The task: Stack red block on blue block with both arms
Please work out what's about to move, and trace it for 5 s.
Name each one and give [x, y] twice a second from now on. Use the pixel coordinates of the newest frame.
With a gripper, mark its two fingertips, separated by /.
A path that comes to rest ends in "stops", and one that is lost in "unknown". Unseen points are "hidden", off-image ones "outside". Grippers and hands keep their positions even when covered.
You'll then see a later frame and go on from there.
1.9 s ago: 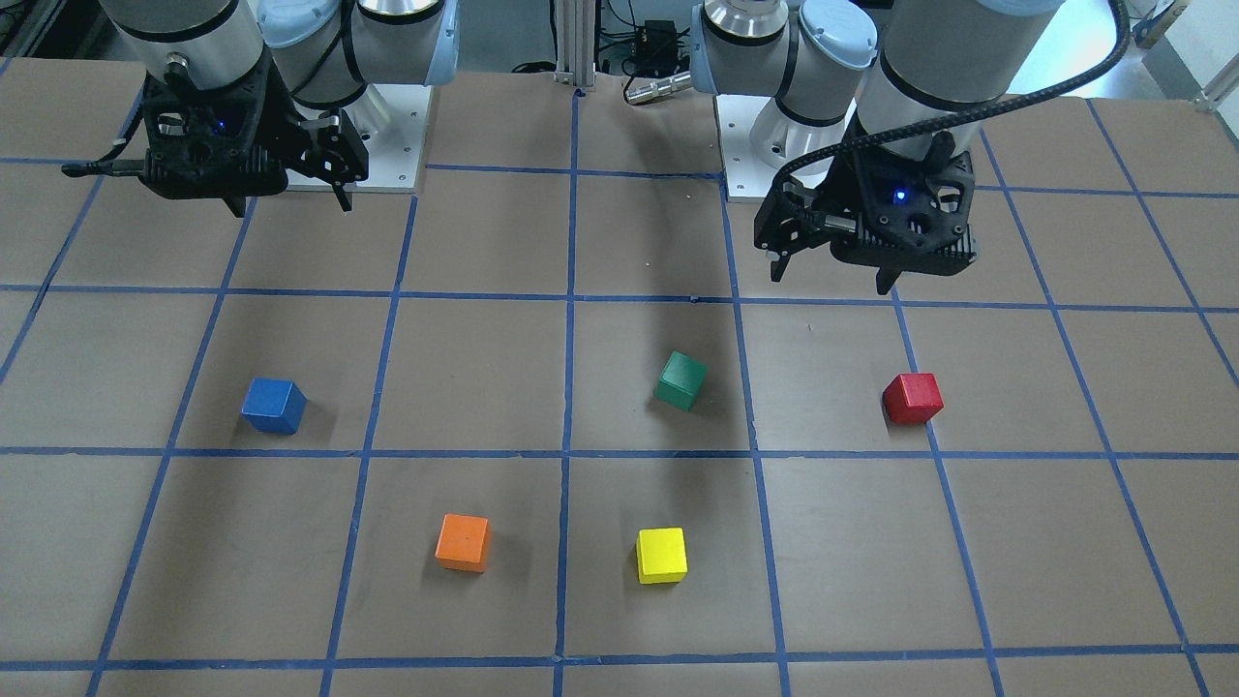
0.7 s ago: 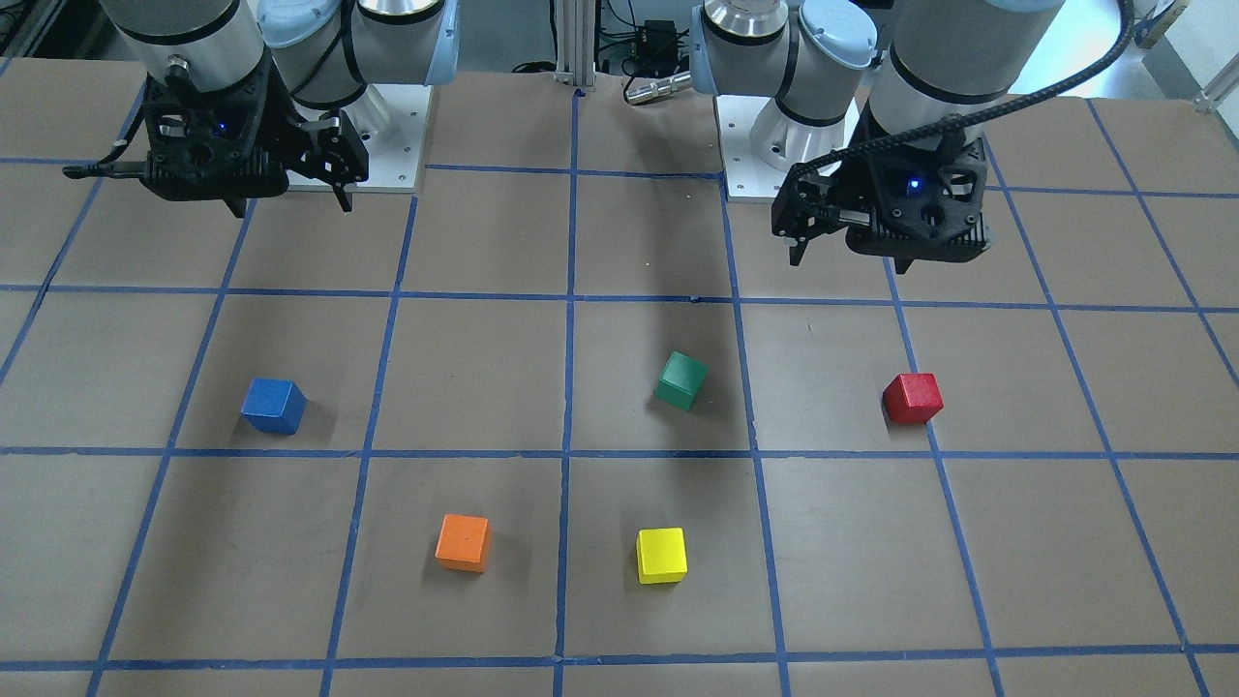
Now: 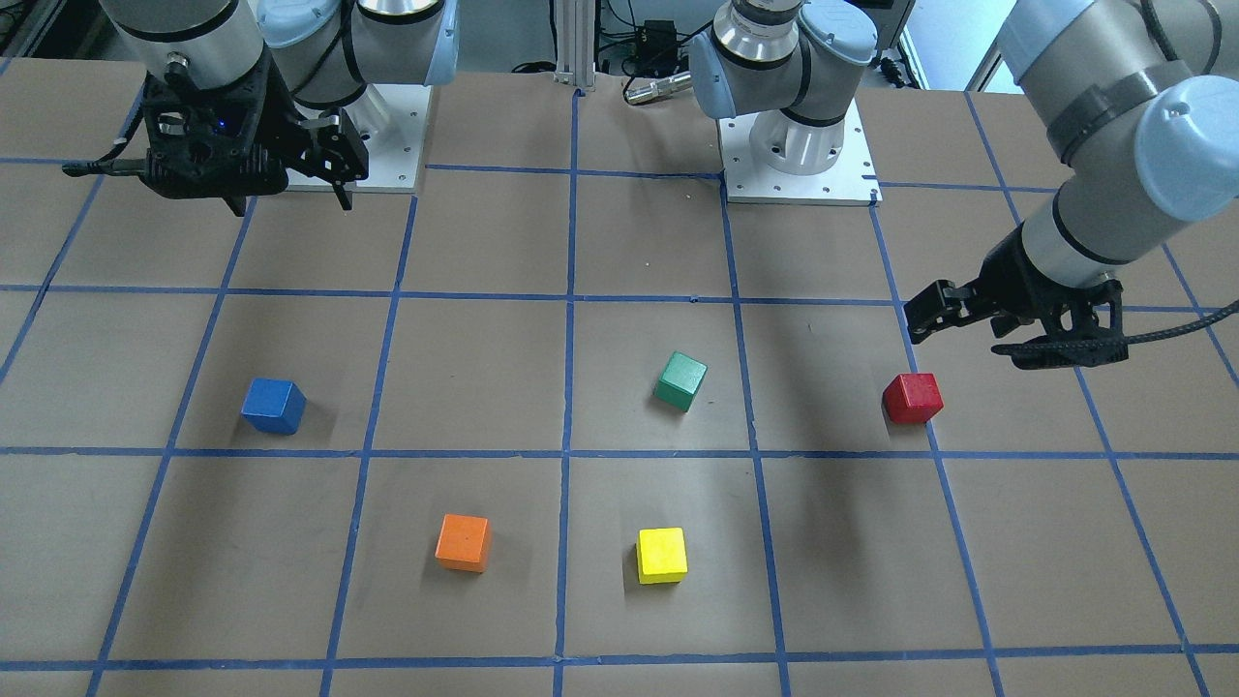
red block: [912, 399] [912, 399] [912, 399] [912, 399] [880, 399] [848, 399] [816, 399] [701, 399] [612, 405] [592, 425] [572, 446]
robot's left gripper: [989, 330]/[913, 336] [993, 371]/[926, 376] [967, 391]/[904, 394] [955, 395]/[895, 396] [932, 396]/[897, 396] [922, 390]/[887, 390] [840, 391]/[800, 390] [718, 391]/[677, 392] [620, 400]/[579, 401] [579, 423]/[537, 425] [591, 439]/[551, 442]

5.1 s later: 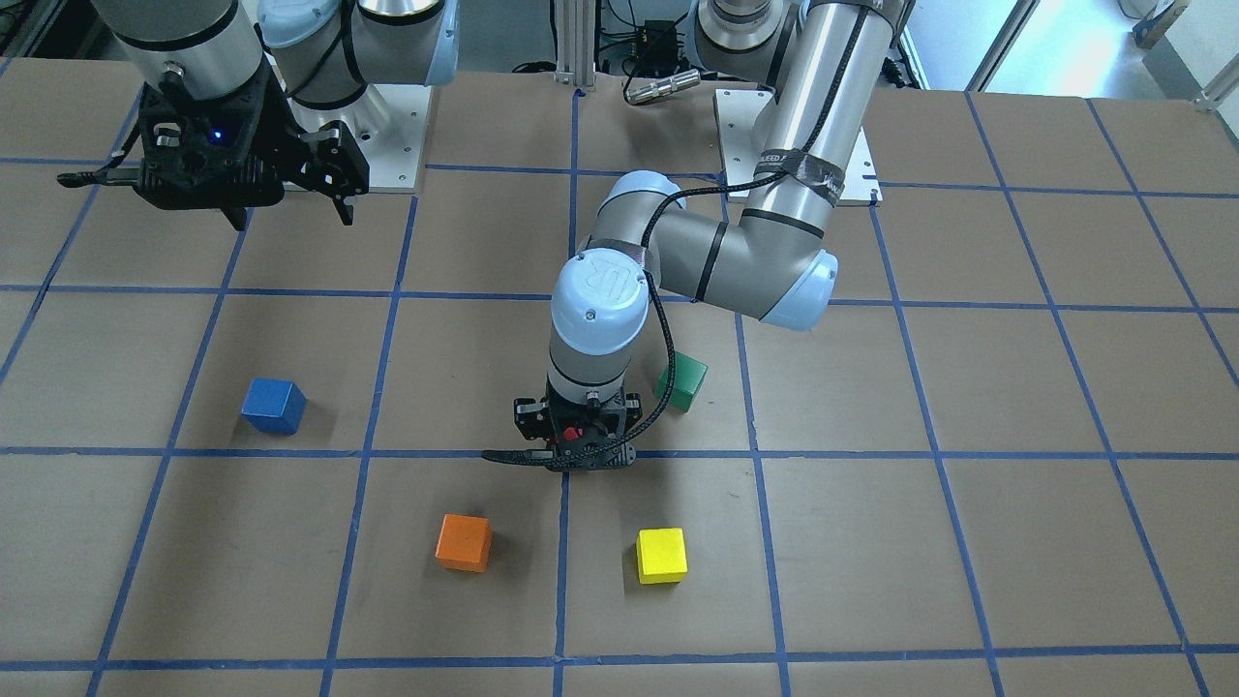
red block: [569, 449] [569, 449] [569, 449] [569, 449] [569, 449] [569, 449] [569, 449] [569, 449] [569, 449] [548, 446] [447, 430]
robot's left gripper: [591, 441]/[551, 443] [597, 440]/[538, 444] [699, 440]/[622, 444] [847, 381]/[761, 384] [930, 277]/[833, 276] [939, 262]/[842, 261] [932, 259]/[836, 257] stops
robot's right gripper: [347, 220]/[249, 225] [344, 237]/[247, 241] [346, 279]/[248, 284] [433, 360]/[341, 364] [524, 394]/[441, 397] [583, 412]/[507, 417] [595, 432]/[522, 438] [601, 439]/[530, 445] [606, 441]/[537, 447] [593, 444]/[552, 448] [583, 441]/[539, 445]

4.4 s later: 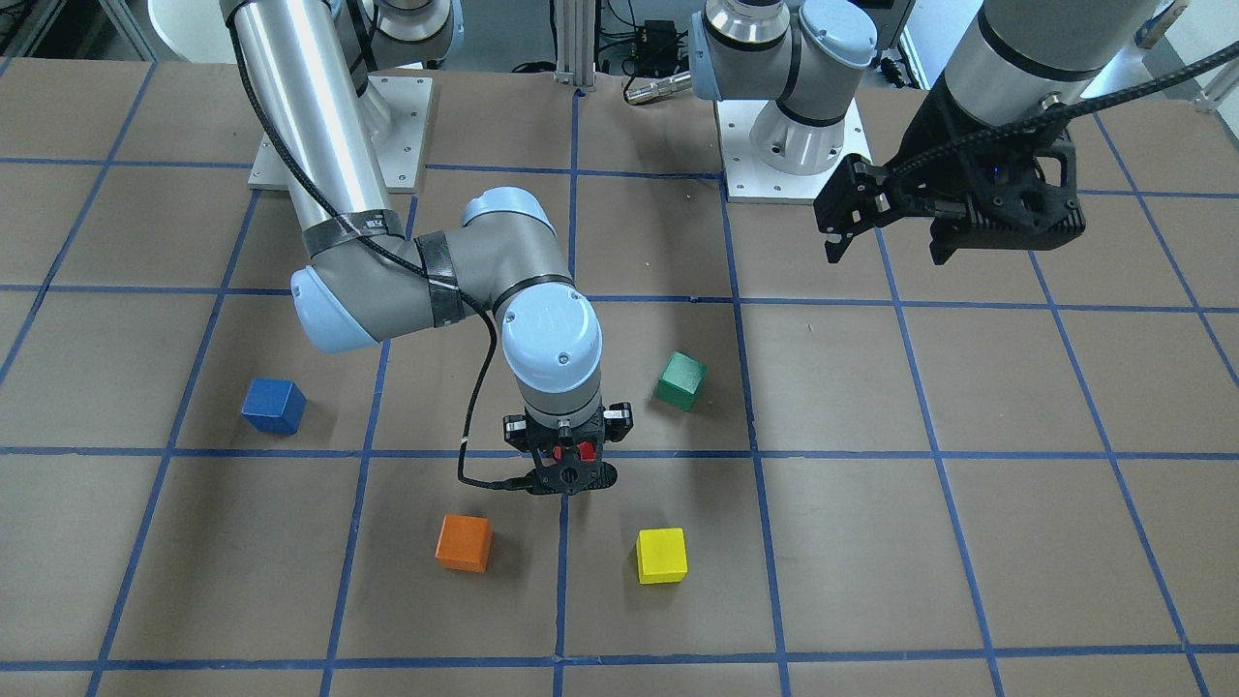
red block: [569, 449] [468, 433] [367, 417] [266, 401] [241, 387] [237, 388] [241, 387] [250, 383] stops
robot's right gripper: [596, 443]/[549, 448] [591, 445]/[548, 449] [475, 426]/[425, 426] [299, 395]/[246, 394] [261, 377]/[213, 376] [264, 385]/[218, 383] [267, 379]/[222, 377] [272, 379]/[227, 377] [274, 380]/[230, 378] [275, 379]/[227, 377] [281, 374]/[204, 371]

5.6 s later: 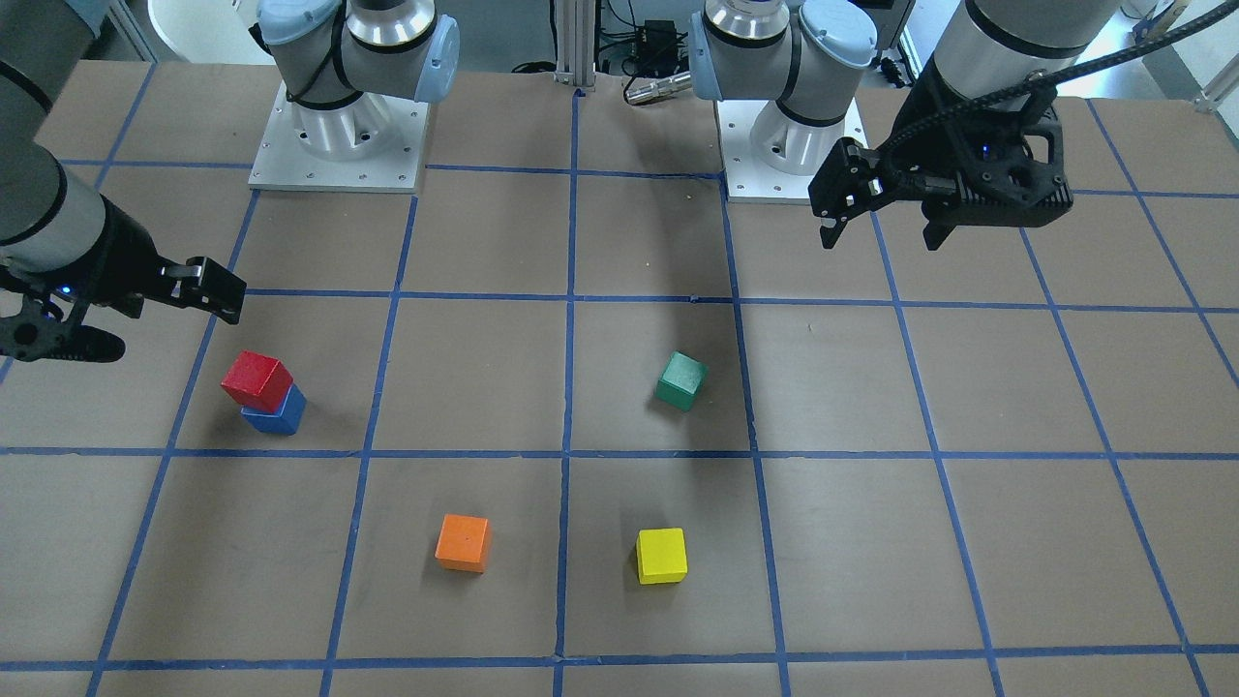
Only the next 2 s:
robot's right gripper: [237, 319]/[146, 313] [299, 243]/[199, 232] [352, 221]/[256, 212] [353, 222]/[256, 214] [355, 236]/[257, 229]

